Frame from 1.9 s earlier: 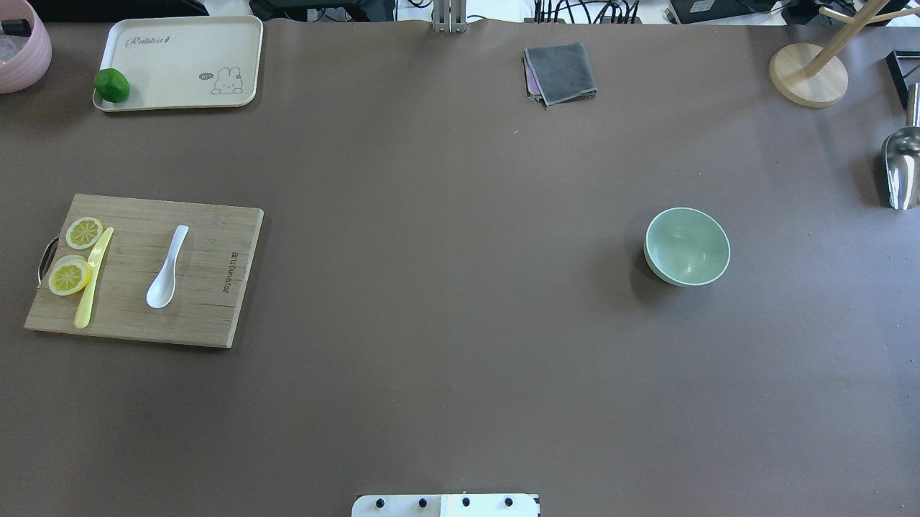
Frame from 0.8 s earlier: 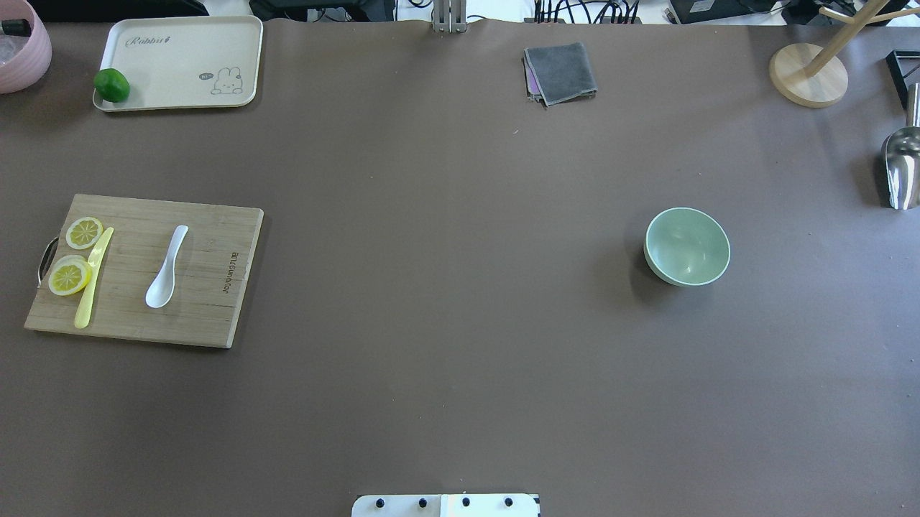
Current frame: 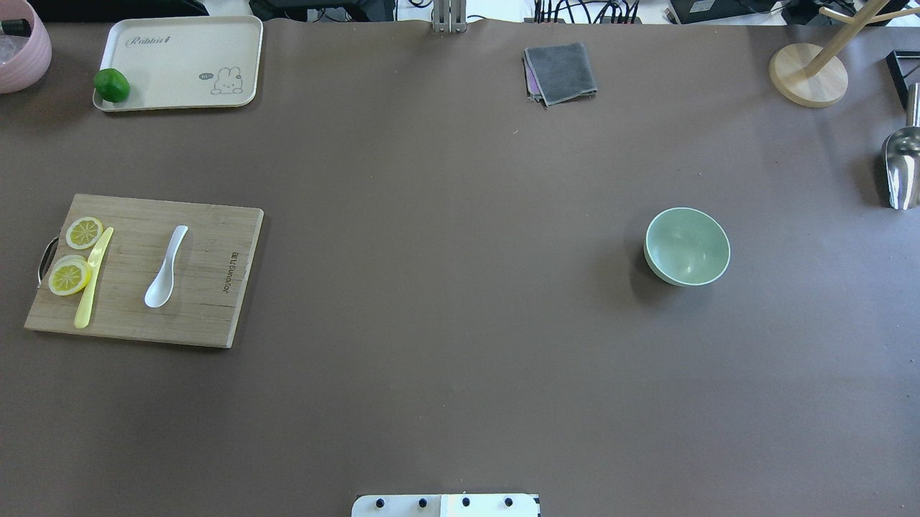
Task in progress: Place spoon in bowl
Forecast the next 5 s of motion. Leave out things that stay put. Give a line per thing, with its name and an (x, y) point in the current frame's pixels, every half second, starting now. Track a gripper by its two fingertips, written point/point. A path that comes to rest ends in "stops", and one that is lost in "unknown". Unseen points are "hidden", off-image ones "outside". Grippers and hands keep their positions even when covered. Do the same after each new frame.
light green bowl: (687, 247) (687, 247) (687, 247) (687, 247) (687, 247) (687, 247) (677, 244) (655, 237) (576, 239) (493, 263) (477, 273)
robot's left gripper: outside outside outside outside (12, 177)/(67, 184) (53, 177)/(107, 183) (58, 180)/(112, 184) (79, 191)/(130, 197) (121, 220)/(162, 226) (149, 240)/(186, 248) (170, 246)/(184, 249)
robot's right gripper: outside outside outside (846, 200)/(887, 196) (736, 209)/(776, 204) (691, 235)/(726, 230) (702, 240)/(710, 239) (684, 231)/(686, 231) (595, 239)/(597, 239) (528, 268)/(530, 268) (508, 279)/(510, 279)

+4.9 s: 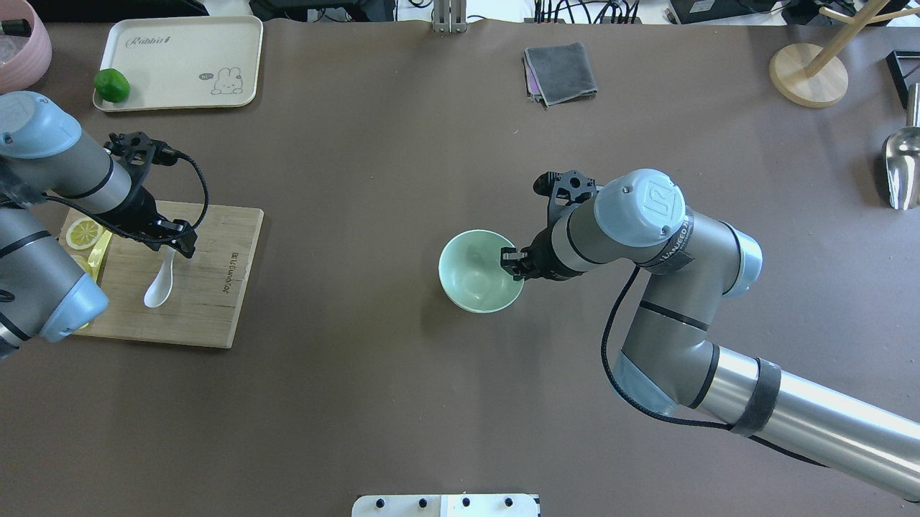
white ceramic spoon: (167, 270) (213, 264) (329, 266) (435, 278) (461, 275) (465, 267) stops
light green bowl: (482, 271) (468, 278) stops
robot's left gripper: (160, 245)/(187, 251) (215, 235)/(223, 237) (353, 236)/(362, 236) (438, 243)/(448, 242) (434, 241)/(467, 238) (282, 191)/(336, 200) (40, 155)/(94, 177) outside outside outside outside
robot's right gripper: (513, 277)/(515, 277) (502, 281)/(508, 282) (511, 249)/(556, 258) (619, 222)/(668, 227) (675, 217)/(723, 219) (776, 223)/(824, 218) (906, 218)/outside outside outside outside outside

